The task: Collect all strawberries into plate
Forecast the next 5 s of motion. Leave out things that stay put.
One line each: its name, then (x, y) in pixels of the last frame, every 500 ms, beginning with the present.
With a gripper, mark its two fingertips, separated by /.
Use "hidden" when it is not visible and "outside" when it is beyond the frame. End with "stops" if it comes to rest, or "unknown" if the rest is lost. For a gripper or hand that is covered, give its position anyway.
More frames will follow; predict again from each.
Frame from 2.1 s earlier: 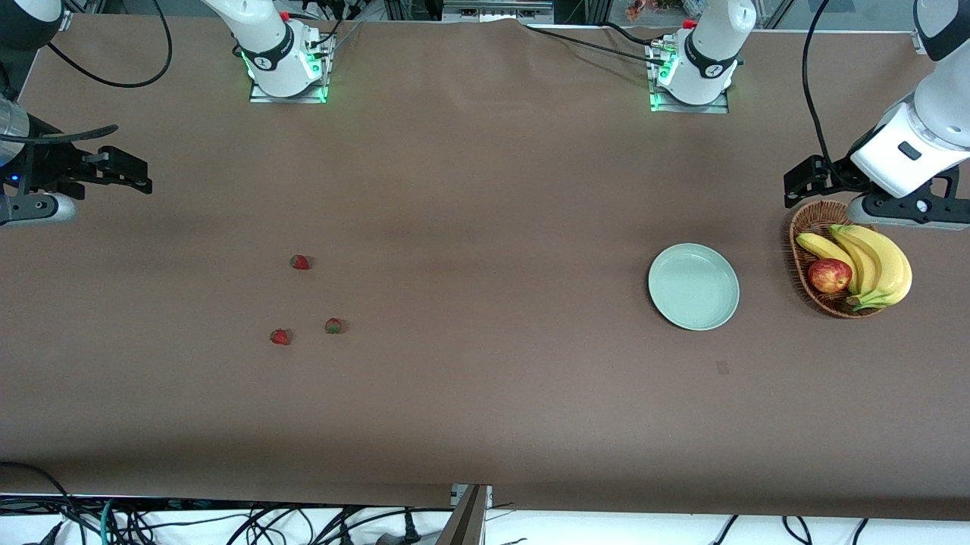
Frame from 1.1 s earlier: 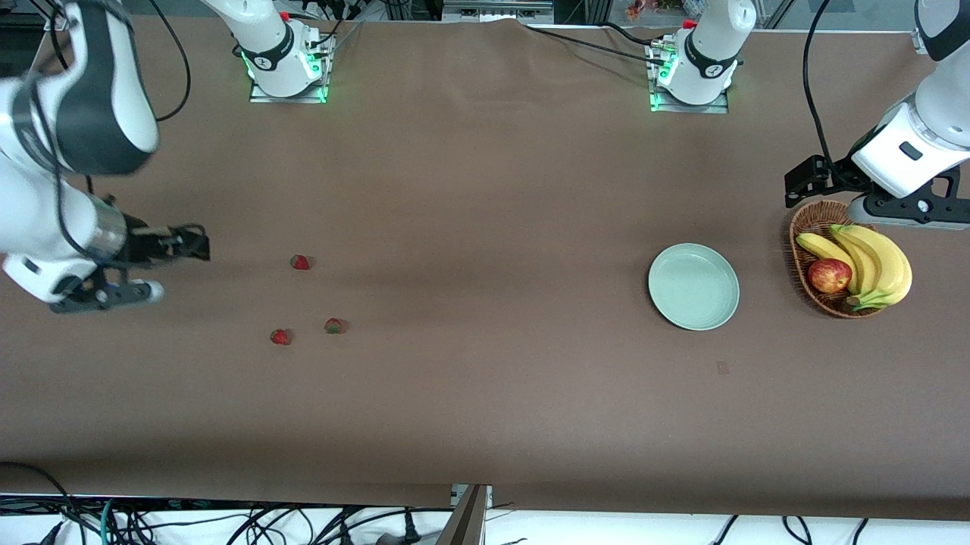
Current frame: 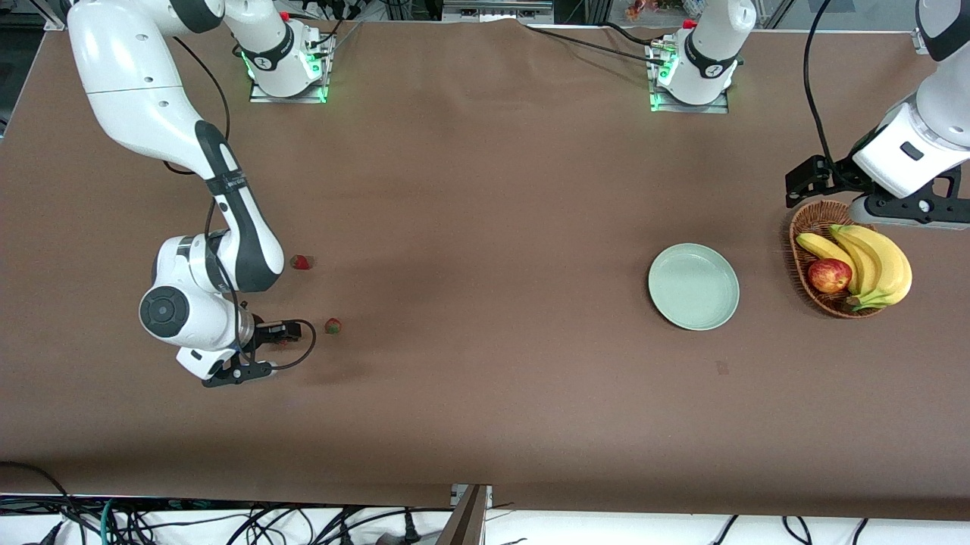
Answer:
robot's left gripper: (790, 202)/(850, 207) (790, 202)/(850, 207) (790, 202)/(851, 207) (790, 202)/(851, 207) (791, 202)/(852, 207) (792, 202)/(853, 207) (792, 202)/(853, 207) (792, 202)/(853, 207) (750, 195)/(804, 201) (623, 235)/(670, 235) (536, 245)/(577, 241)
robot's right gripper: (253, 345)/(293, 338) (264, 346)/(291, 341) (270, 345)/(287, 341) (279, 342)/(292, 340) (369, 326)/(383, 326) (477, 282)/(490, 283) (543, 256)/(555, 257) (517, 275)/(555, 279) (402, 330)/(443, 328) (314, 348)/(356, 338) (309, 340)/(348, 329)

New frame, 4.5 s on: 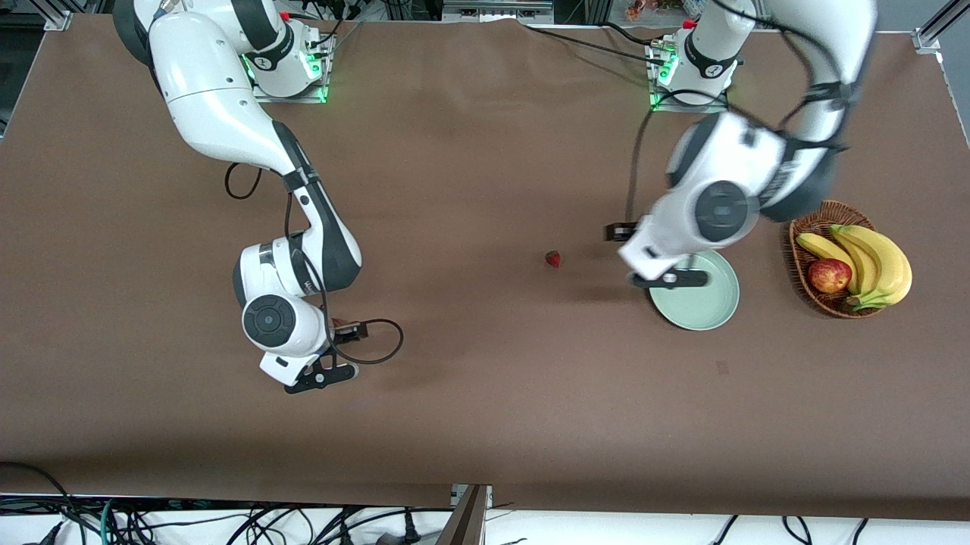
robot's left gripper: (624, 235)/(671, 235) (536, 245)/(577, 241) (536, 249)/(575, 251) (537, 255)/(564, 257) (556, 259)/(569, 261) (631, 266)/(645, 271) (709, 282)/(721, 290) (705, 282)/(719, 292) (698, 275)/(730, 299) (674, 266)/(706, 291) (612, 254)/(648, 274)
robot's right gripper: (314, 348)/(356, 338) (309, 340)/(348, 329) (323, 333)/(339, 329) (329, 333)/(343, 329) (367, 322)/(381, 320) (417, 306)/(431, 306) (507, 290)/(521, 291) (558, 267)/(572, 266) (555, 266)/(582, 266) (466, 307)/(508, 308) (340, 323)/(383, 321)

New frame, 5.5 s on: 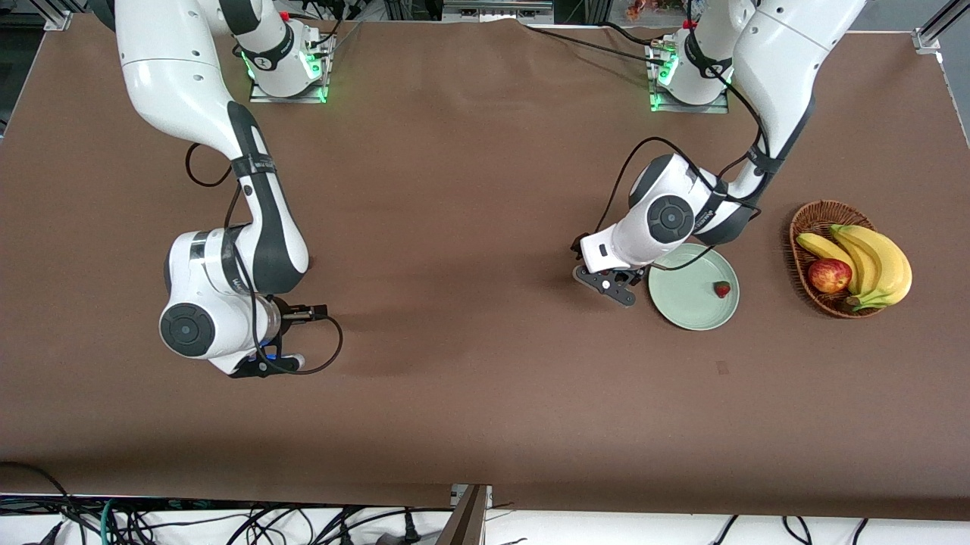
robot's left gripper: (580, 257)/(614, 277) (581, 258)/(613, 278) (589, 267)/(604, 276) (615, 269)/(629, 276) (681, 270)/(695, 276) (676, 266)/(700, 277) (673, 265)/(710, 281) (694, 272)/(734, 289) stops
robot's right gripper: (276, 316)/(318, 312) (271, 295)/(311, 292) (277, 279)/(316, 276) (282, 274)/(314, 272) (295, 271)/(313, 270) (314, 274)/(323, 273) (362, 285)/(375, 284) (295, 280)/(331, 276) (292, 264)/(328, 259) (297, 259)/(323, 256) (304, 259)/(317, 257)

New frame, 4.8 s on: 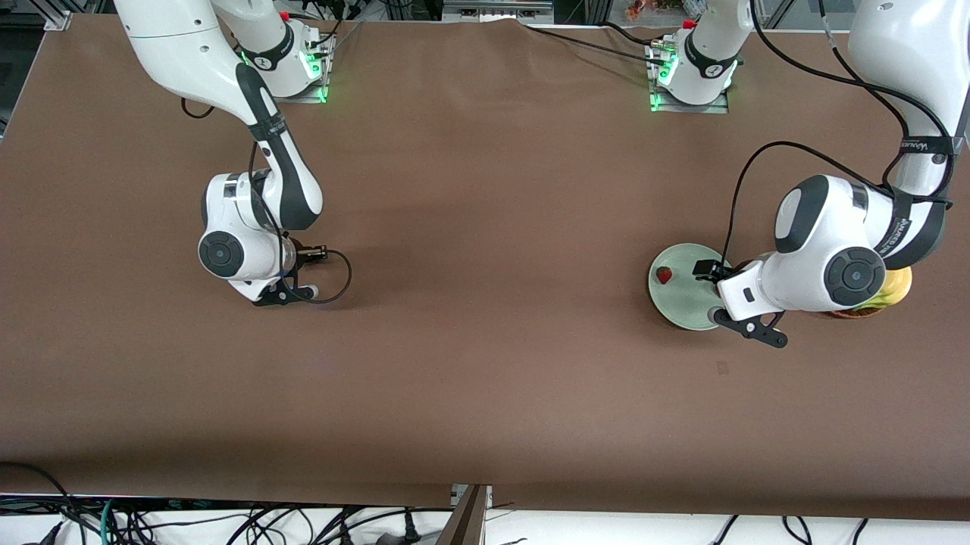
robot's left gripper: (700, 275)/(741, 292) (698, 274)/(739, 291) (697, 273)/(738, 290) (696, 272)/(737, 289) (695, 271)/(736, 289) (695, 271)/(736, 288) (653, 264)/(693, 281) (594, 272)/(631, 290) (548, 261)/(585, 275) (541, 260)/(577, 271) (550, 265)/(563, 269)
robot's right gripper: (301, 259)/(319, 256) (306, 263)/(319, 261) (389, 282)/(402, 283) (504, 273)/(517, 277) (556, 261)/(568, 264) (542, 271)/(569, 275) (448, 296)/(491, 300) (329, 308)/(377, 306) (196, 286)/(248, 288) (137, 223)/(190, 226) (96, 173)/(155, 178)

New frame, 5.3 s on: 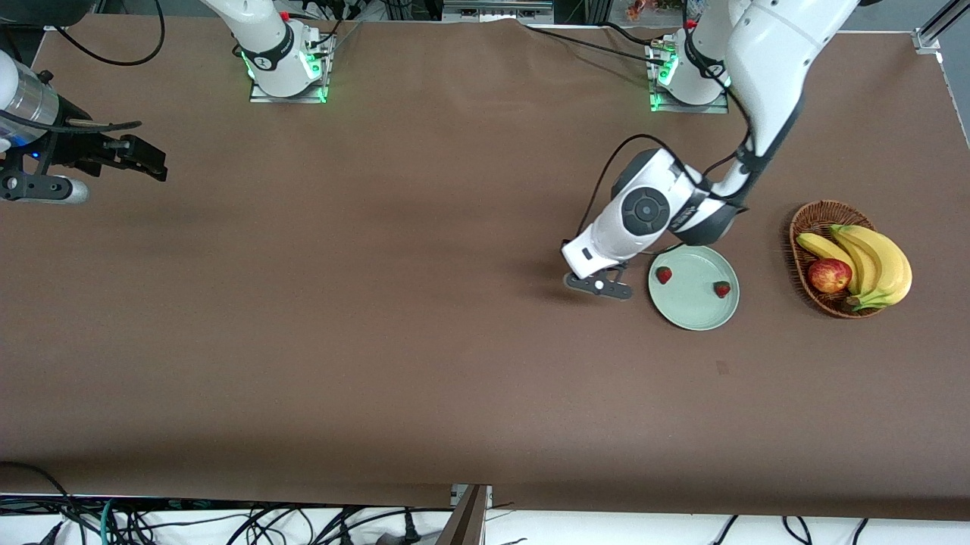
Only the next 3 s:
robot's left gripper: (573, 262)/(586, 265) (663, 268)/(677, 274) (685, 288)/(698, 298) (682, 285)/(716, 312) (749, 263)/(797, 290) (798, 234)/(861, 255) (803, 212)/(864, 215)

